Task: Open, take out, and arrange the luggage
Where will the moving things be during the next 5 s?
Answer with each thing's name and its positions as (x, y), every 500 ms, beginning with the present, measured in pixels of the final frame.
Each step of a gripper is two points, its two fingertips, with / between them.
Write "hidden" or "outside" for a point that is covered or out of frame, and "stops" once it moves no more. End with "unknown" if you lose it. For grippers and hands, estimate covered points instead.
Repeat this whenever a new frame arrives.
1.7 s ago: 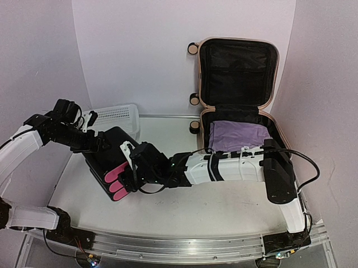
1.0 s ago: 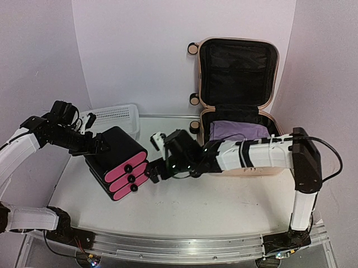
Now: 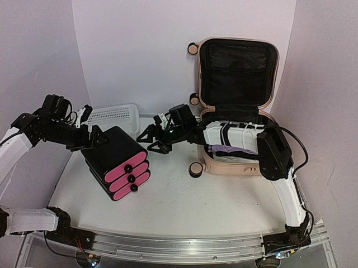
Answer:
black and pink drawer box: (116, 162) (102, 168) (89, 172) (85, 174) stops
white plastic basket: (106, 127) (106, 127) (106, 127) (106, 127) (106, 127) (105, 127) (115, 131) (132, 137) (149, 142) (158, 143) (161, 143)
robot's left gripper: (91, 144)/(108, 141) (91, 144)/(108, 141) (89, 145)/(106, 142) (98, 141)/(115, 137) (125, 126)/(144, 128) (134, 126)/(152, 130) (141, 138)/(152, 140) (164, 154)/(176, 155) (178, 163)/(191, 161) (197, 155)/(208, 148) (180, 146)/(192, 143)
robot's right gripper: (137, 141)/(148, 149) (121, 152)/(132, 158) (95, 162)/(109, 165) (148, 155)/(170, 146) (212, 150)/(234, 136) (226, 148)/(249, 135) (225, 152)/(247, 139) stops

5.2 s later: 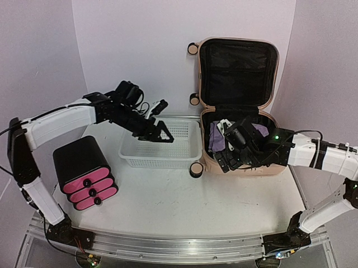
black and pink drawer box: (85, 174) (85, 174) (82, 169) (78, 163) stops
robot's left gripper: (162, 140)/(173, 141) (113, 176)/(128, 178) (100, 162)/(119, 164) (106, 147)/(124, 148) (120, 127)/(135, 123) (115, 134)/(128, 129) (114, 137)/(127, 132) (115, 137)/(129, 132) (116, 137)/(129, 132) (116, 138)/(129, 132) (119, 141)/(132, 134)
robot's right gripper: (219, 158)/(241, 144) (208, 158)/(229, 144) (206, 157)/(228, 144) (209, 157)/(230, 144) (224, 142)/(246, 138) (217, 134)/(228, 134) (212, 141)/(221, 140) (209, 143)/(221, 141) (210, 144)/(225, 138) (210, 145)/(223, 139) (211, 147)/(219, 140)

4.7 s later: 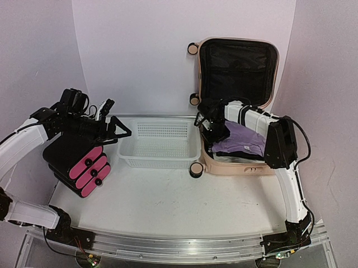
robot's left gripper: (117, 139)/(130, 133) (120, 142)/(133, 135) (101, 132)/(117, 123) (111, 118)/(129, 112) (111, 111)/(130, 105) (110, 109)/(129, 104) (109, 109)/(129, 104) (109, 109)/(129, 104) (110, 111)/(129, 105) (121, 107)/(138, 97) (150, 123)/(162, 104)
robot's right gripper: (209, 147)/(220, 141) (216, 148)/(222, 139) (219, 142)/(222, 131) (219, 148)/(218, 135) (219, 147)/(217, 133) (215, 152)/(213, 136) (215, 150)/(213, 136) (214, 147)/(214, 140) (215, 142)/(215, 140) (221, 132)/(221, 131) (221, 128)/(222, 127)

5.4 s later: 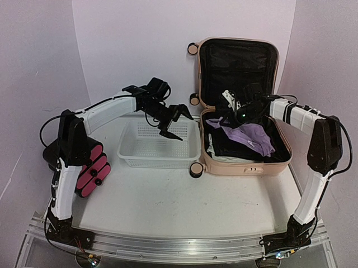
purple shirt: (244, 137) (244, 137) (242, 140) (242, 141) (241, 137) (236, 135) (227, 138) (223, 140) (211, 140) (195, 140) (183, 140)
robot's left gripper: (182, 140)/(192, 120) (185, 140)/(194, 121) (183, 137)/(191, 118) (181, 136)/(189, 117) (181, 136)/(189, 117) (184, 136)/(192, 115) (193, 133)/(200, 111) (198, 137)/(203, 120) (191, 126)/(191, 125) (174, 128)/(175, 127) (162, 132)/(162, 132)
robot's right gripper: (221, 123)/(222, 123) (220, 125)/(221, 125) (217, 135)/(220, 133) (219, 138)/(220, 138) (218, 127)/(219, 127) (217, 113)/(218, 113) (205, 109)/(206, 109) (198, 123)/(199, 123) (194, 129)/(200, 125) (216, 111)/(233, 111) (218, 111)/(235, 111)

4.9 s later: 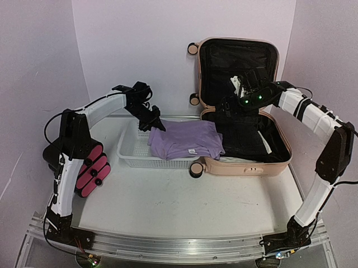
purple shirt: (186, 140) (163, 142) (157, 143) (155, 143) (154, 143) (154, 143) (157, 144) stops
robot's left gripper: (163, 131)/(164, 131) (147, 133)/(147, 133) (142, 138)/(142, 138) (122, 132)/(134, 134) (128, 128)/(142, 127) (135, 134)/(148, 132) (132, 132)/(145, 131) (133, 125)/(147, 123) stops
robot's right gripper: (217, 112)/(235, 112) (219, 109)/(236, 109) (218, 108)/(235, 108) (187, 126)/(203, 123) (172, 142)/(181, 141) (171, 150)/(174, 150) (181, 160)/(184, 158) (183, 135)/(200, 125) (225, 151)/(231, 135) (223, 158)/(225, 142) (221, 155)/(222, 138)

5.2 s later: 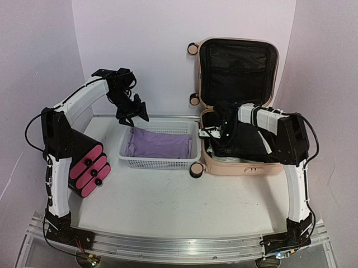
black jeans: (239, 142) (239, 141) (239, 141) (242, 140) (245, 139) (245, 138) (237, 137) (228, 142) (226, 145) (217, 143) (200, 133)
robot's left gripper: (134, 126)/(148, 121) (135, 126)/(148, 121) (135, 127)/(149, 121) (137, 127)/(150, 121) (141, 124)/(154, 115) (150, 127)/(160, 114) (184, 135)/(193, 113) (200, 142)/(208, 120) (211, 149)/(216, 138) (204, 144)/(206, 141) (184, 134)/(187, 132)
robot's right gripper: (220, 155)/(222, 138) (219, 153)/(220, 140) (219, 150)/(220, 144) (222, 146)/(222, 142) (229, 135)/(231, 132) (238, 125)/(240, 123) (234, 116)/(237, 115) (216, 134)/(217, 132) (211, 139)/(213, 137) (212, 137)/(222, 124) (227, 113)/(245, 108)

